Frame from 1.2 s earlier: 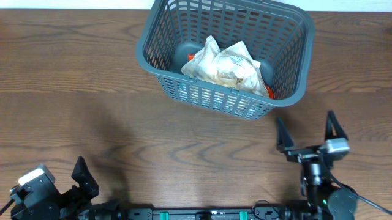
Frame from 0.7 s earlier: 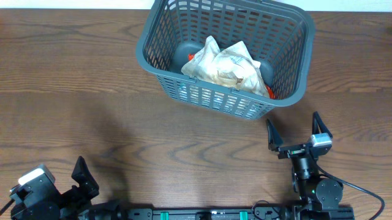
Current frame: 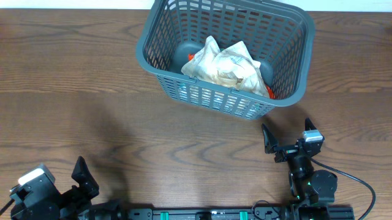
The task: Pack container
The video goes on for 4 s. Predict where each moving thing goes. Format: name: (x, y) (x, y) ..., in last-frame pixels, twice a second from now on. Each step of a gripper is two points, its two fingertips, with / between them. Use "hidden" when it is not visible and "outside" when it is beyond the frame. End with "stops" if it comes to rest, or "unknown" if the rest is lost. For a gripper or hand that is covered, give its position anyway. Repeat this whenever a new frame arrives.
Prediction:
robot's left gripper: (34, 187)/(76, 164) (34, 187)/(76, 164) (33, 174)/(75, 153) (63, 121)/(101, 115) (80, 118)/(112, 114) (92, 125)/(121, 119) (92, 128)/(121, 121) stops

